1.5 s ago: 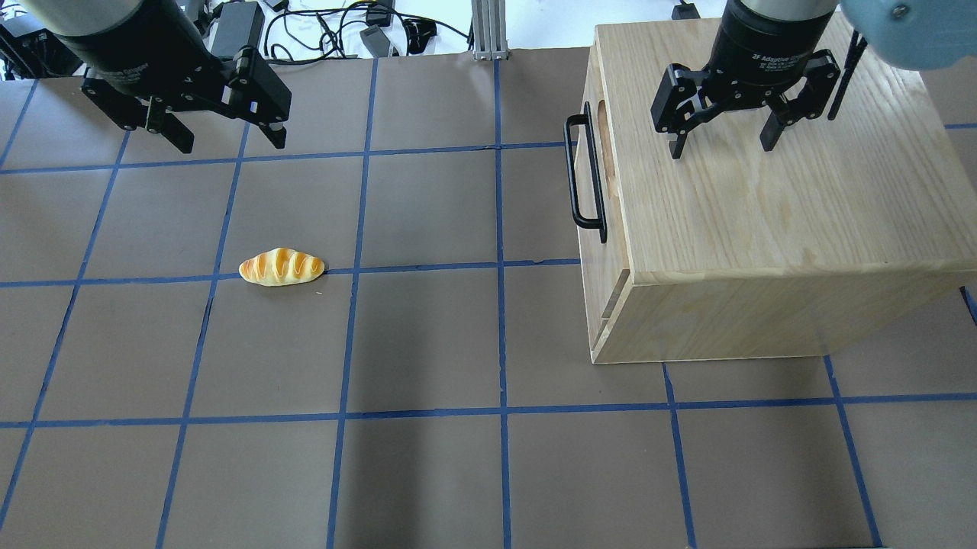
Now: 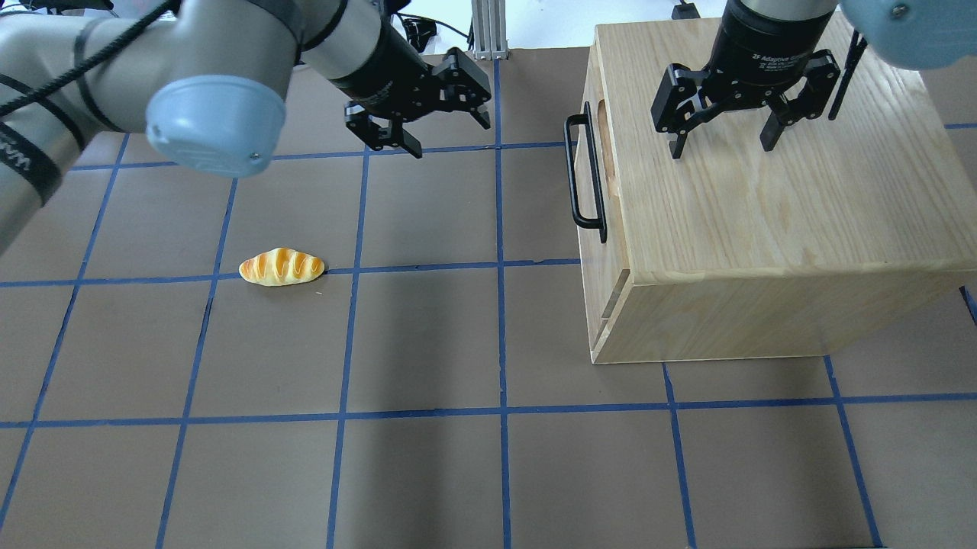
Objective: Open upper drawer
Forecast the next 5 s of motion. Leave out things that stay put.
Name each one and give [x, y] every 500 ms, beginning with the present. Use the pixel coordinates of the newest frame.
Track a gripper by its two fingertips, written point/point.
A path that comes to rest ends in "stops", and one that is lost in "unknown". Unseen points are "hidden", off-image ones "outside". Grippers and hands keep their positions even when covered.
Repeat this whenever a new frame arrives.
wooden upper drawer with black handle: [724, 180] [724, 180] [724, 180] [721, 180] [713, 180] [705, 180] [695, 180] [679, 181] [649, 182] [617, 183] [595, 184]
robot's left gripper: [420, 151]/[483, 124] [483, 166]/[544, 141] [506, 179]/[567, 155] [522, 187]/[582, 162] [515, 184]/[576, 162] [509, 185]/[570, 167] [490, 185]/[552, 173] [475, 180]/[536, 168] [449, 182]/[509, 168] [419, 192]/[479, 180] [392, 187]/[452, 172]

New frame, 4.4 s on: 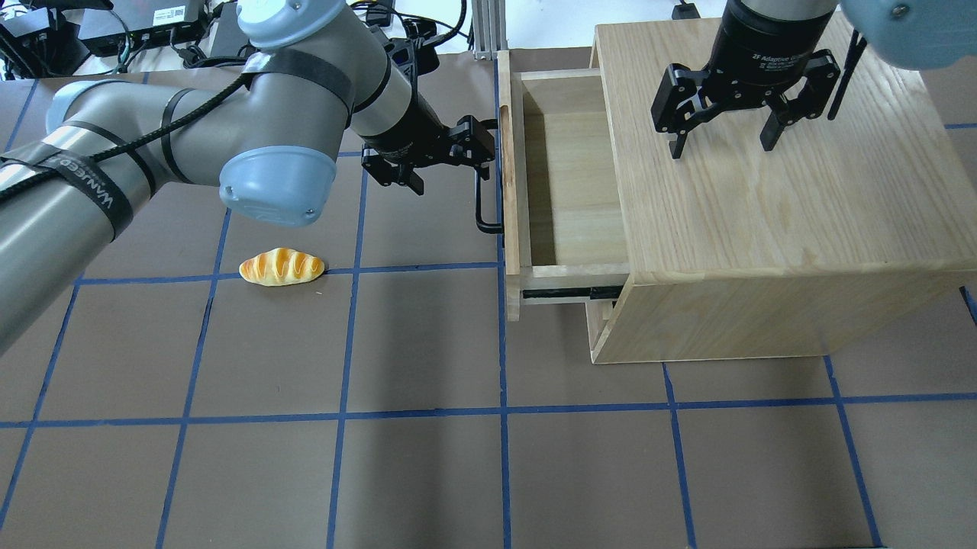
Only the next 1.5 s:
wooden upper drawer with black handle: [624, 183] [600, 183] [583, 185] [583, 185]
robot's left gripper: [425, 187]/[485, 174] [400, 189]/[460, 175] [368, 182]/[428, 167] [254, 161]/[329, 153]

